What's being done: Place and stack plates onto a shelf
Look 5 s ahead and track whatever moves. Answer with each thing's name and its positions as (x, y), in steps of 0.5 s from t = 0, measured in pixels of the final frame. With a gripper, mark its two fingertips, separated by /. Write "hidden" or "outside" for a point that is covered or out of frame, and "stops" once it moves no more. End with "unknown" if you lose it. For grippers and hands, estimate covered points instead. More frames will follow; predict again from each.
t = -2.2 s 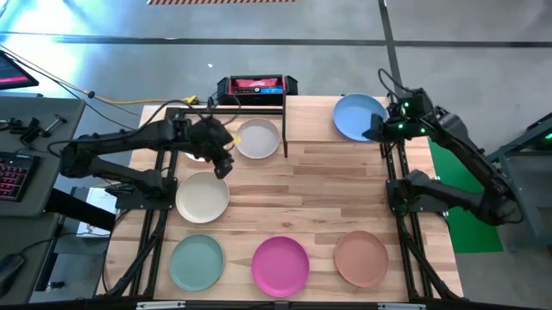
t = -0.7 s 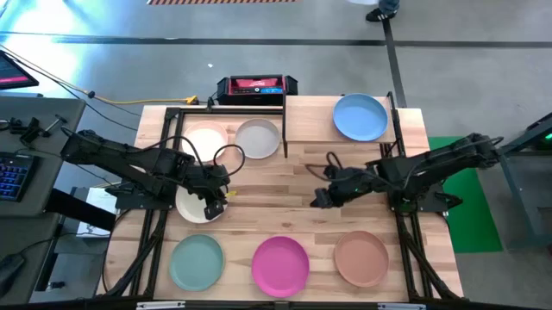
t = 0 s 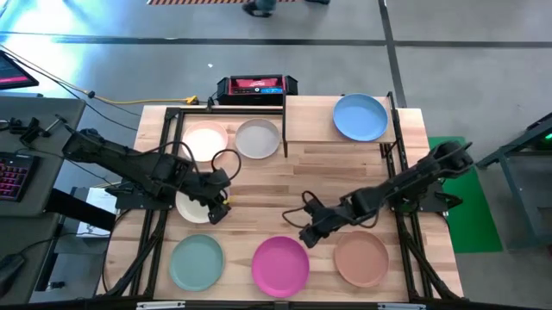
robot's right gripper: (300, 238)/(302, 236) (302, 245)/(304, 243) (301, 243)/(303, 241) (300, 249)/(302, 247) (283, 240)/(286, 237) (294, 241)/(296, 238) (295, 244)/(297, 240) (295, 243)/(297, 240) (296, 246)/(298, 243) (298, 246)/(298, 246) (300, 241)/(300, 241)

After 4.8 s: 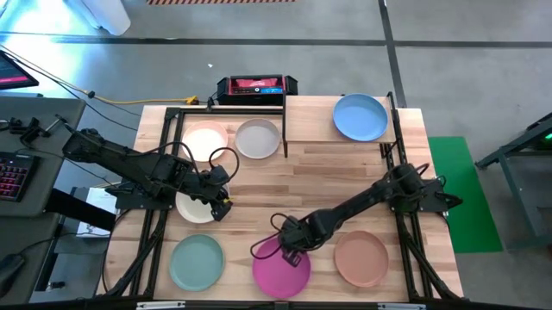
magenta plate: (281, 267) (283, 256) (285, 235) (293, 190) (323, 148) (352, 122) (360, 109) (365, 103) (363, 109) (361, 114) (361, 116)
robot's left gripper: (230, 200)/(232, 204) (230, 200)/(232, 204) (230, 199)/(232, 204) (233, 191)/(234, 195) (234, 182)/(235, 186) (234, 168)/(236, 172) (233, 161)/(236, 165) stops
robot's right gripper: (298, 245)/(298, 245) (302, 237)/(302, 237) (304, 215)/(304, 215) (317, 173)/(317, 173) (354, 137)/(354, 137) (385, 122)/(385, 122) (389, 102)/(389, 102) (393, 112)/(393, 112) (390, 114)/(390, 114) (387, 113)/(391, 114) (380, 117)/(384, 118)

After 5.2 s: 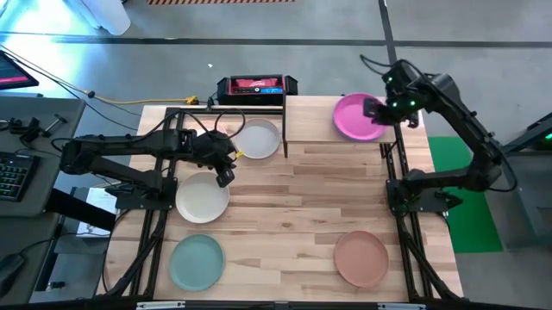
cream plate: (203, 197) (203, 197) (203, 197) (203, 197) (203, 197) (203, 197) (203, 195) (206, 194) (211, 192) (221, 180) (232, 168)
robot's left gripper: (233, 161)/(235, 166) (225, 173)/(228, 177) (224, 186)/(227, 190) (224, 197)/(227, 200) (222, 204)/(226, 208) (221, 208)/(225, 212) (222, 209)/(225, 213) (220, 213)/(220, 213) (218, 217)/(218, 217) (215, 210)/(215, 210) (218, 194)/(218, 194)
robot's right gripper: (371, 123)/(375, 124) (356, 138)/(359, 138) (351, 151)/(355, 150) (344, 163)/(347, 162) (342, 166)/(345, 165) (342, 166)/(345, 165) (341, 166)/(344, 164) (339, 165)/(343, 163) (337, 165)/(340, 163) (334, 165)/(340, 162) (314, 150)/(320, 148)

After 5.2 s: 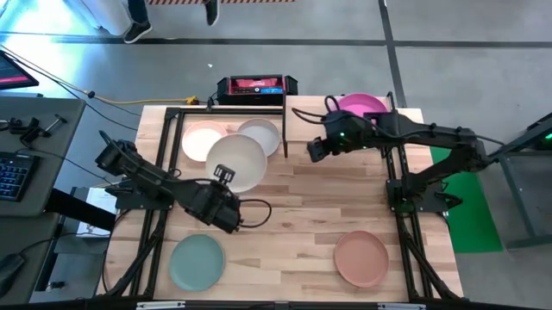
cream plate: (236, 163) (251, 163) (256, 160) (256, 157) (258, 157) (259, 159) (271, 153) (296, 136) (333, 121) (360, 116) (362, 112)
robot's left gripper: (223, 186)/(223, 186) (232, 181)/(232, 181) (236, 178)/(236, 178) (238, 176)/(238, 176) (240, 177)/(240, 177) (239, 182)/(237, 185) (238, 177)/(236, 183) (226, 163)/(226, 171) (222, 159)/(223, 167) stops
robot's right gripper: (308, 148)/(314, 146) (289, 148)/(295, 145) (284, 151)/(290, 149) (280, 156)/(286, 154) (283, 154)/(283, 154) (283, 155)/(283, 155) (289, 150)/(289, 150) (323, 133)/(323, 133) (361, 122)/(361, 122) (390, 129)/(390, 129) (382, 132)/(382, 132)

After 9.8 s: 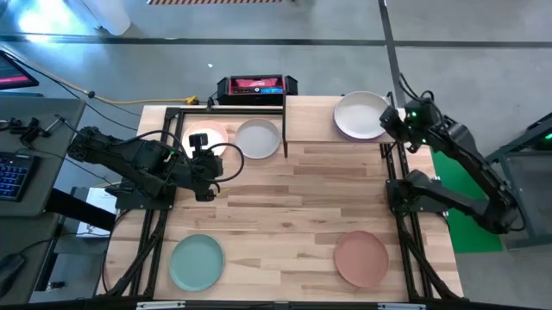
robot's left gripper: (222, 160)/(223, 167) (222, 160)/(223, 167) (222, 160)/(223, 167) (222, 160)/(223, 167) (222, 160)/(223, 167) (223, 160)/(222, 168) (233, 164)/(234, 172) (233, 162)/(234, 170) (233, 152)/(235, 159) (235, 147)/(238, 154) (235, 142)/(239, 149)
robot's right gripper: (381, 124)/(386, 129) (380, 125)/(385, 130) (380, 127)/(384, 131) (372, 127)/(375, 128) (353, 119)/(356, 120) (329, 129)/(334, 129) (320, 133)/(326, 132) (327, 132)/(334, 129) (331, 131)/(338, 129) (337, 131)/(344, 128) (339, 131)/(346, 128)

